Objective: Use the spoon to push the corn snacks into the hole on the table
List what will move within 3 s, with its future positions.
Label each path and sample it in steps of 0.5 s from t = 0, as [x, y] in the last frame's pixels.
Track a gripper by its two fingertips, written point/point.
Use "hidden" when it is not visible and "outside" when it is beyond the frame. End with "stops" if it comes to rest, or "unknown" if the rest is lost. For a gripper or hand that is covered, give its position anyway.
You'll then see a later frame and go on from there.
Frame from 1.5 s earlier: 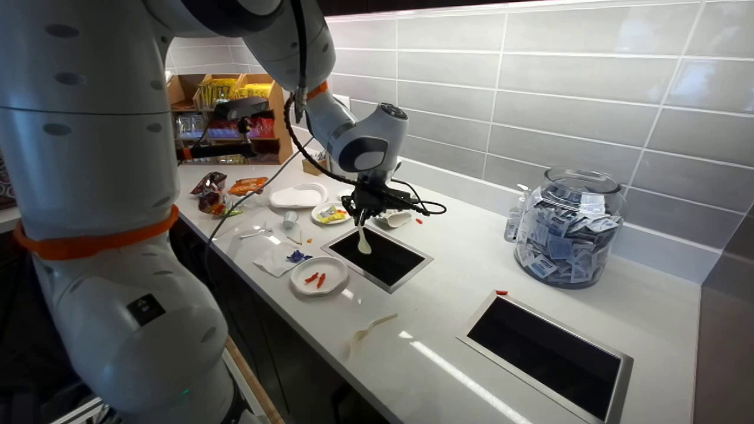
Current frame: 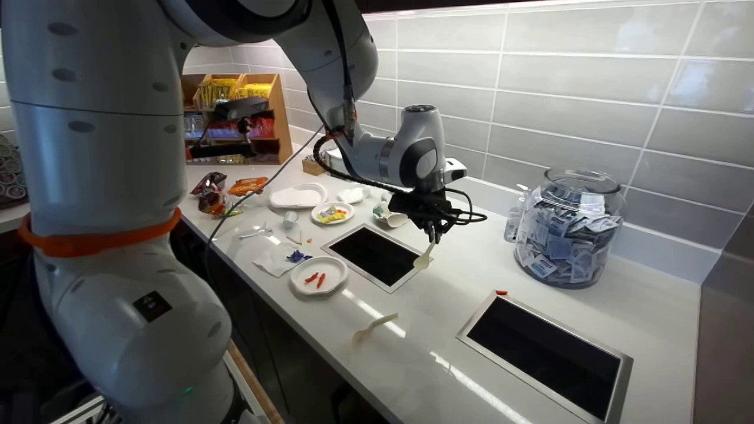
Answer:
cream plastic spoon: [425, 256] [425, 264] [426, 272] [429, 282] stops
gripper: [437, 241]/[433, 241] [435, 252]/[431, 250] [440, 264]/[435, 262] [448, 267]/[430, 261] [457, 259]/[427, 248] [456, 249]/[427, 237] [446, 248]/[416, 235]

